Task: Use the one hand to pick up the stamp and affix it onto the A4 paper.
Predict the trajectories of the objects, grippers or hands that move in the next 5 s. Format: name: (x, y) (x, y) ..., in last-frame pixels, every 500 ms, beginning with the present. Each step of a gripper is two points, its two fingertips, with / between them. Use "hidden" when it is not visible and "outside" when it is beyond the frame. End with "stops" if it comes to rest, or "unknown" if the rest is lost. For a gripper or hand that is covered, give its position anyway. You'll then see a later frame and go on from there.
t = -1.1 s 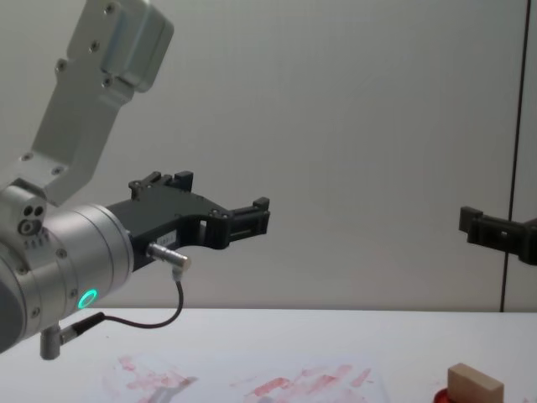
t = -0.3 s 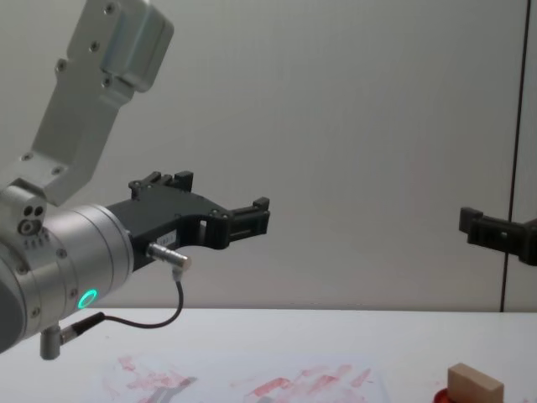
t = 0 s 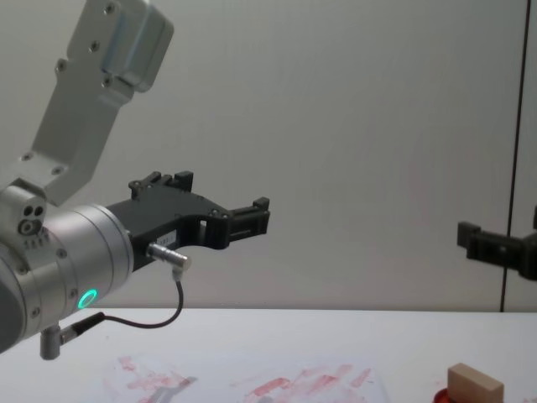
wooden block stamp: (475, 390) (475, 390) (475, 390) (475, 390) (475, 390) (468, 371) (439, 350) (411, 366) (390, 401) hidden hidden
right gripper: (465, 233)/(535, 216) (465, 296)/(534, 270) (461, 352)/(525, 321) (457, 381)/(513, 354) (461, 396)/(498, 378) (461, 376)/(486, 364) (434, 354)/(458, 343) (406, 369)/(430, 360) (386, 401)/(409, 397) outside outside

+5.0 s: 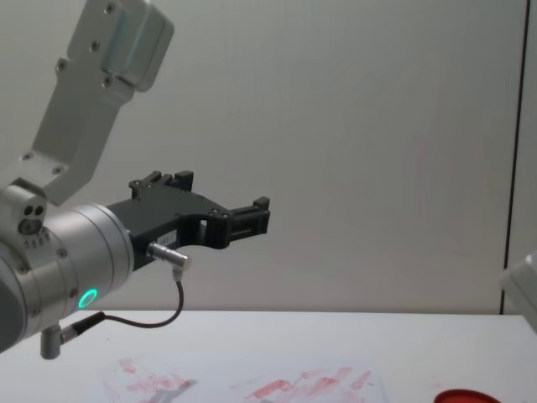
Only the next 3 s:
wooden block stamp: hidden hidden hidden (472, 348) (482, 374) (482, 390) (482, 390)
right gripper: outside outside outside (467, 352)/(491, 342) (478, 380)/(501, 369) (469, 398)/(506, 376) (450, 347)/(514, 322)

